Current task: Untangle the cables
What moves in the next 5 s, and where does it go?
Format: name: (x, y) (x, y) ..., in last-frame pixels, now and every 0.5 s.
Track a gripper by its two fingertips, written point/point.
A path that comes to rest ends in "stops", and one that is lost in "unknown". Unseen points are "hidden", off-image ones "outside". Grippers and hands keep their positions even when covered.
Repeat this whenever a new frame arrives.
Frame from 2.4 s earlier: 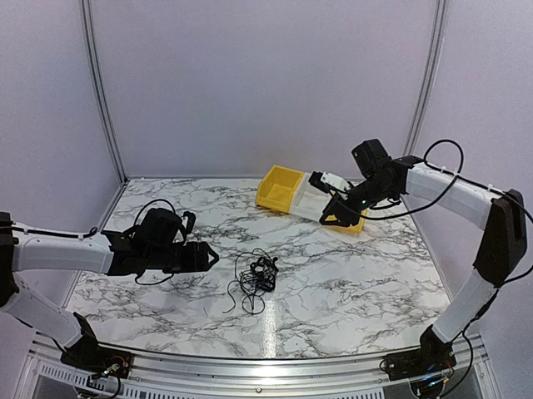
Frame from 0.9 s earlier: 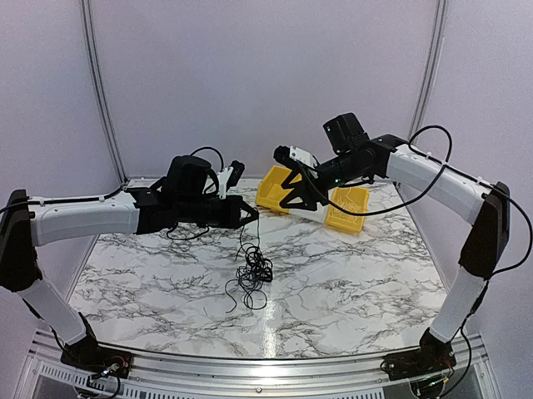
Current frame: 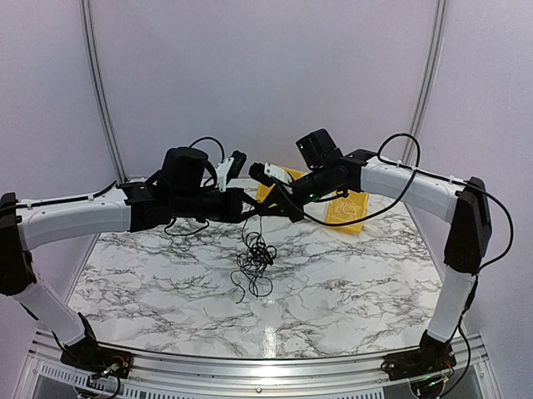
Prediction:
thin black cable: (255, 243) (261, 220) (260, 164) (282, 147) (307, 148) (317, 167) (316, 183) (316, 176) (316, 182) (316, 195) (314, 203)
long thin black cable: (252, 268) (264, 252) (281, 255) (285, 266) (285, 273) stops
thin black cable: (254, 260) (266, 245) (279, 252) (281, 265) (281, 272) stops
thick black cable: (259, 253) (267, 239) (268, 247) (266, 261) (266, 268) stops
robot's left gripper: (261, 209)/(262, 209) (245, 218)/(257, 219) (262, 235)/(271, 235) (241, 265)/(250, 265) (223, 248)/(235, 247) (213, 248)/(226, 247) (201, 249)/(214, 247) (200, 253)/(214, 251) (200, 256)/(214, 254) (204, 258)/(217, 256) (206, 259)/(219, 258)
robot's right gripper: (259, 213)/(259, 212) (259, 197)/(259, 197) (260, 100)/(260, 100) (301, 50)/(301, 50) (318, 109)/(318, 109) (318, 133)/(318, 133) (321, 151)/(321, 151) (323, 136)/(323, 136) (319, 152)/(320, 152) (325, 175)/(325, 175) (314, 184)/(314, 184)

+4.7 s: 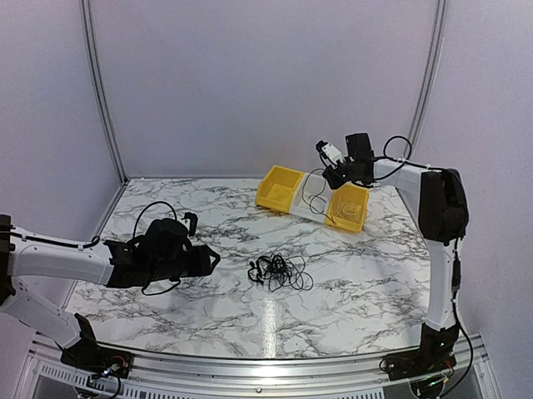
thin black cable: (316, 198) (313, 207) (313, 207) (313, 209) (313, 209) (313, 209) (313, 209) (313, 208) (314, 203) (315, 200) (315, 198)
robot's right gripper: (323, 176)/(323, 176) (315, 187)/(315, 187) (322, 181)/(327, 176) (335, 200)/(339, 194) (337, 234)/(338, 227) (338, 233)/(336, 224) (336, 234)/(332, 227) (331, 229)/(331, 229) (314, 186)/(314, 186) (319, 200)/(319, 197) (330, 173)/(330, 155)

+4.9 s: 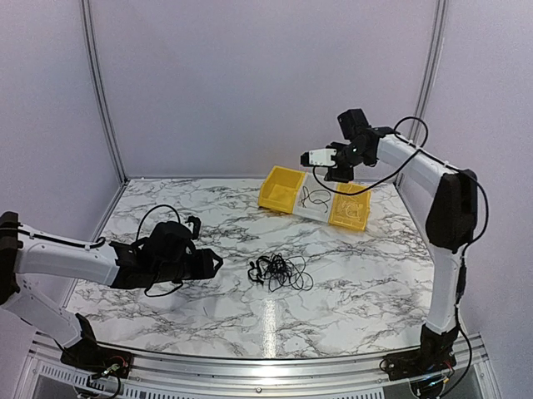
long thin black cable: (285, 273) (285, 273) (285, 273) (285, 273) (285, 272) (277, 260) (258, 230) (259, 193) (275, 170) (291, 156) (292, 266)
thin black cable: (281, 272) (281, 272) (281, 272) (281, 272) (281, 272) (279, 269) (260, 263) (241, 282) (250, 257) (260, 235) (243, 293)
thick black cable: (266, 268) (266, 268) (266, 268) (266, 268) (266, 268) (267, 266) (258, 263) (239, 285) (244, 273) (249, 261) (232, 273)
robot's left gripper: (207, 263)/(222, 262) (224, 248)/(239, 249) (198, 249)/(231, 245) (182, 247)/(211, 243) (191, 244)/(220, 245) (232, 243)/(257, 251) (258, 228)/(276, 233) (247, 253)/(262, 258) (239, 263)/(256, 269) (231, 271)/(245, 276) (210, 255)/(228, 260)
robot's right gripper: (327, 181)/(326, 163) (322, 217)/(322, 205) (286, 259)/(286, 248) (277, 259)/(277, 249) (276, 253)/(276, 253) (267, 209)/(267, 209) (257, 150)/(257, 150) (285, 55)/(285, 54) outside outside (364, 181)/(365, 179)

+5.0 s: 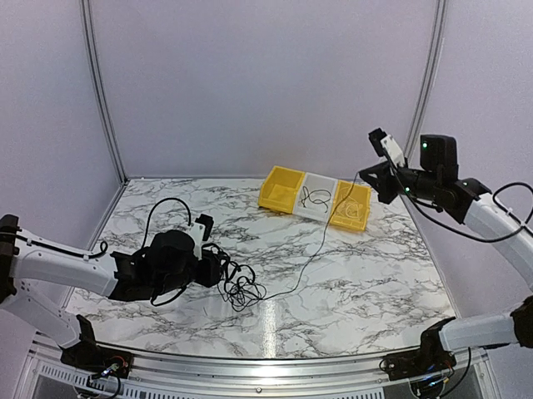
long thin black cable: (291, 264) (296, 289) (296, 293) (294, 294) (278, 219) (315, 146) (277, 221) (270, 236) (264, 229) (262, 202) (276, 101)
thin black cable: (242, 293) (249, 304) (251, 313) (251, 315) (265, 251) (315, 170) (268, 253) (264, 265) (261, 260) (262, 256) (254, 269)
thick black cable: (232, 272) (236, 291) (239, 305) (238, 309) (242, 271) (310, 186) (271, 295) (272, 304) (270, 299) (257, 285) (249, 284)
robot's left gripper: (211, 254)/(229, 259) (212, 274)/(233, 282) (211, 291)/(235, 298) (210, 296)/(234, 300) (207, 294)/(230, 298) (196, 294)/(217, 297) (208, 215)/(232, 221) (241, 223)/(261, 234) (252, 220)/(269, 229) (261, 207)/(271, 209) (236, 249)/(253, 255)
robot's right gripper: (359, 173)/(360, 173) (352, 272)/(352, 252) (312, 284)/(306, 265) (301, 281)/(297, 274) (287, 180)/(287, 180) (303, 83)/(303, 83) (279, 171)/(279, 171) (263, 187)/(263, 187) (258, 187)/(257, 187) (258, 116)/(258, 116) (289, 27)/(289, 27)

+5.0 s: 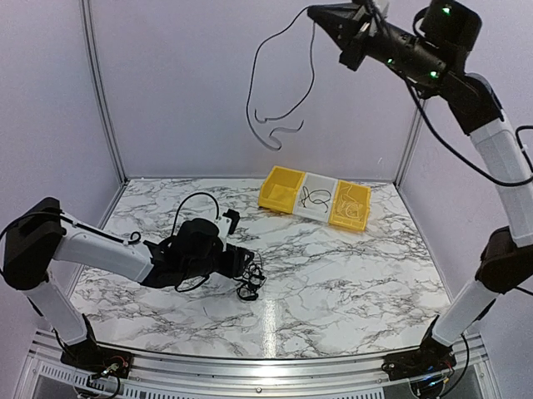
long thin black cable: (278, 90) (294, 139) (321, 148) (318, 164) (314, 184) (312, 189) (308, 197) (306, 201) (306, 202) (306, 202) (310, 194)
thin black cable: (253, 270) (256, 259) stops
robot's left gripper: (235, 248)/(253, 255) (222, 210)/(243, 216) (205, 209)/(227, 213) (200, 216)/(222, 219) (197, 217)/(219, 219) (191, 221)/(213, 222) (190, 221)/(212, 221) (190, 226)/(212, 227) stops
robot's right gripper: (308, 14)/(308, 13) (311, 79)/(311, 79) (330, 94)/(330, 94) (338, 117)/(338, 117) (329, 147)/(329, 147) (325, 167)/(326, 167) (321, 191)/(322, 190) (328, 178)/(333, 170) (301, 217)/(305, 207) (293, 227)/(299, 220) (304, 203)/(304, 203)

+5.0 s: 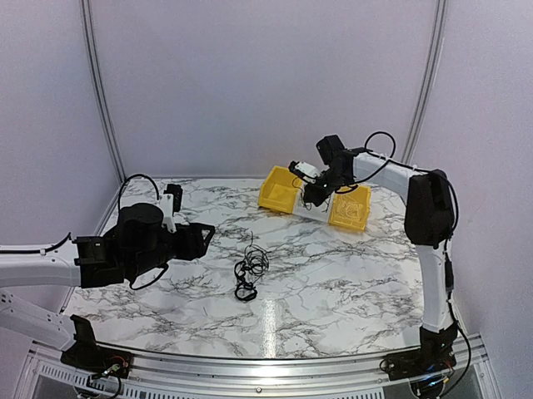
thin black cable: (256, 259) (256, 259) (256, 259) (256, 259) (256, 259) (256, 259) (256, 259) (256, 258) (256, 258) (256, 251) (251, 224)
robot's left gripper: (192, 229)/(214, 229) (196, 233)/(218, 234) (197, 234)/(219, 235) (198, 234)/(220, 235) (200, 233)/(221, 234) (205, 241)/(228, 243) (213, 254)/(238, 256) (205, 266)/(230, 267) (217, 260)/(241, 262) (223, 249)/(248, 254) (246, 220)/(264, 222)
robot's right gripper: (306, 200)/(306, 200) (321, 187)/(321, 187) (316, 197)/(316, 196) (312, 209)/(313, 209) (316, 200)/(321, 193) (310, 186)/(315, 178) (262, 235)/(265, 224) (249, 240)/(254, 231) (247, 235)/(250, 231) (248, 220)/(248, 219) (245, 138)/(245, 138)

